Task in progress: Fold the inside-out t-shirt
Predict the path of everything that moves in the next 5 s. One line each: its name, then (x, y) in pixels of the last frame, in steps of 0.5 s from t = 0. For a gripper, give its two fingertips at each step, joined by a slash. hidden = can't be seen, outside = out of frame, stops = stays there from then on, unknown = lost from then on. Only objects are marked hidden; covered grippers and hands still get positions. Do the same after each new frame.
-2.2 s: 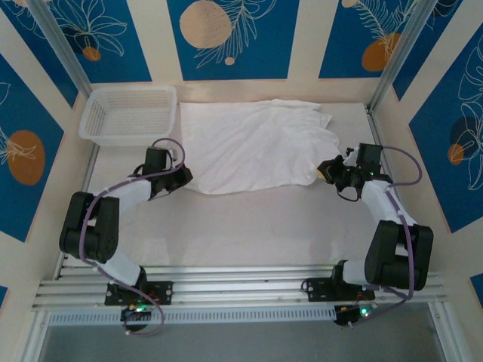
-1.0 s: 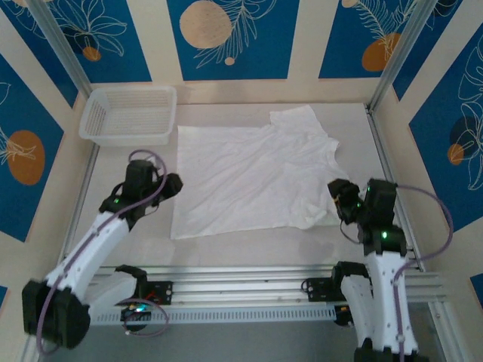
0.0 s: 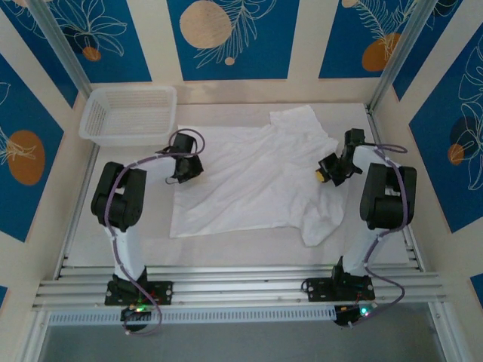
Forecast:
white t-shirt: (260, 177) (256, 173) (256, 173) (256, 173) (256, 173) (256, 173) (256, 174) (257, 176) (257, 168) (257, 161) (257, 161)
robot's left gripper: (196, 172)/(196, 172) (191, 164)/(192, 163) (176, 165)/(186, 163) (159, 197)/(170, 193) (155, 219)/(166, 212) (160, 227)/(168, 220) (156, 219)/(156, 219) (158, 212)/(158, 212) (158, 183)/(158, 183) (162, 178)/(162, 178) (164, 179)/(164, 179)
robot's right gripper: (318, 175)/(318, 176) (321, 169)/(324, 172) (327, 200)/(334, 211) (330, 213)/(330, 214) (334, 216)/(334, 217) (335, 216)/(335, 216) (343, 215)/(344, 216) (344, 214)/(344, 214) (344, 187)/(344, 188) (339, 174)/(339, 175) (336, 177)/(336, 177)

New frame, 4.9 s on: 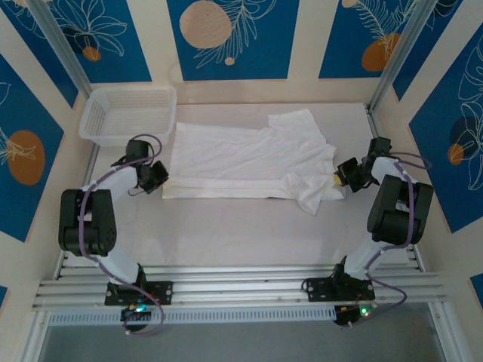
robot's left gripper: (164, 179)/(164, 179) (152, 172)/(165, 164) (188, 173)/(203, 173) (203, 185)/(217, 190) (203, 184)/(219, 193) (200, 185)/(220, 196) (200, 187)/(220, 197) (200, 187)/(220, 198) (197, 189)/(218, 198) (192, 193)/(194, 193) (187, 186)/(187, 186)
robot's right gripper: (336, 177)/(336, 178) (337, 150)/(348, 169) (309, 199)/(322, 215) (309, 213)/(317, 223) (309, 199)/(317, 208) (310, 201)/(320, 214) (309, 208)/(315, 216) (311, 202)/(311, 203) (313, 143)/(317, 148) (333, 175)/(335, 178) (329, 190)/(329, 191)

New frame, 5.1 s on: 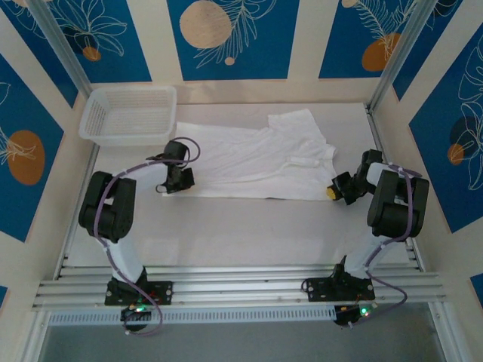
white t-shirt: (257, 160) (248, 187) (251, 192) stops
robot's left gripper: (186, 186)/(186, 186) (178, 222)/(178, 222) (169, 210)/(182, 206) (167, 182)/(184, 180) (164, 181)/(181, 179) (155, 165)/(172, 160) (154, 159)/(170, 156) (161, 158)/(173, 154) (163, 154)/(163, 154) (161, 154)/(161, 154) (158, 151)/(158, 151)
robot's right gripper: (328, 193)/(329, 194) (330, 213)/(332, 216) (328, 167)/(335, 174) (313, 146)/(324, 150) (310, 155)/(315, 156) (316, 147)/(317, 147) (318, 150)/(318, 151) (317, 150)/(318, 150) (320, 149)/(320, 149) (328, 147)/(328, 147) (326, 149)/(326, 149)

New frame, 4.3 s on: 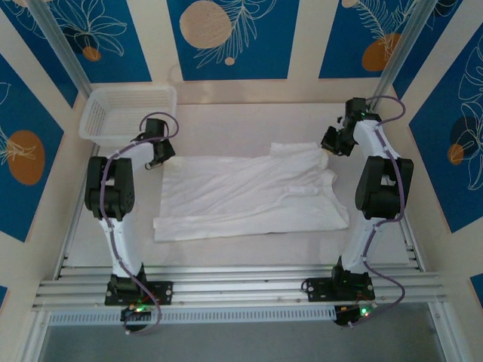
white t-shirt: (252, 193) (253, 194) (253, 196) (255, 199) (256, 203) stops
robot's left gripper: (163, 155)/(163, 155) (157, 150)/(157, 150) (156, 150)/(156, 150) (160, 172)/(160, 172) (161, 180)/(161, 180) (156, 189)/(162, 185) (154, 170)/(170, 165) (204, 178)/(224, 187) (201, 183)/(222, 191) (197, 183)/(219, 190) (195, 185)/(218, 191)
robot's right gripper: (326, 148)/(326, 149) (327, 149)/(327, 150) (329, 156)/(330, 156) (332, 169)/(332, 170) (333, 196)/(335, 198) (336, 184)/(343, 196) (329, 155)/(344, 173) (317, 161)/(334, 170) (319, 166)/(320, 166) (321, 171)/(322, 172) (326, 209)/(334, 220)

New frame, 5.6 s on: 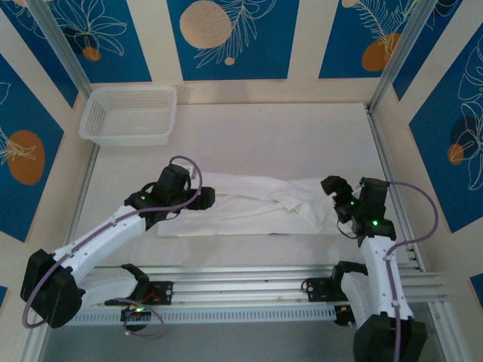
white t-shirt: (255, 205) (255, 205) (255, 204) (248, 202) (240, 200) (234, 198) (235, 196) (238, 188) (241, 177) stops
robot's left gripper: (189, 193)/(211, 194) (195, 204)/(195, 204) (199, 201)/(199, 201) (224, 164)/(224, 164) (251, 139)/(251, 139) (220, 106)/(223, 105) (212, 178)/(212, 178) (222, 167)/(222, 167) (209, 155)/(219, 152) (197, 217)/(206, 214) (206, 227)/(217, 223)
robot's right gripper: (324, 182)/(334, 201) (308, 195)/(308, 196) (305, 206)/(305, 207) (293, 212)/(293, 212) (224, 226)/(224, 226) (237, 202)/(238, 202) (259, 191)/(259, 191) (267, 157)/(268, 157) (280, 163)/(283, 165) (281, 229)/(290, 234) (266, 228)/(272, 231)

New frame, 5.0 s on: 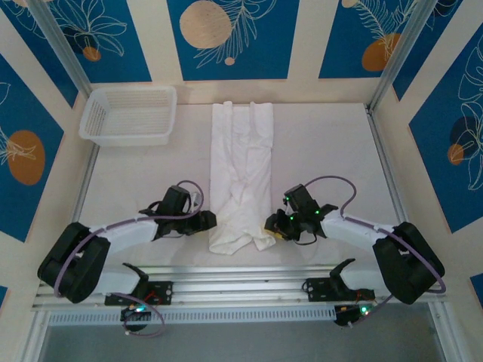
white t-shirt: (241, 177) (241, 177) (241, 177) (241, 177) (240, 164) (238, 152) (237, 151) (237, 149) (236, 151) (238, 163) (249, 194)
robot's left gripper: (206, 227)/(216, 223) (209, 226)/(217, 223) (216, 221)/(226, 217) (223, 215)/(223, 215) (218, 224)/(218, 223) (215, 157)/(215, 157) (211, 146)/(215, 143) (199, 140)/(210, 134) (192, 172)/(204, 167) (203, 183)/(203, 183) (204, 228)/(215, 225)
robot's right gripper: (266, 228)/(272, 232) (267, 227)/(267, 227) (267, 228)/(268, 228) (269, 229)/(270, 229) (278, 235)/(278, 236) (270, 145)/(270, 146) (257, 124)/(264, 129) (264, 116)/(274, 126) (255, 170)/(265, 177) (260, 183)/(261, 184) (278, 226)/(290, 233)

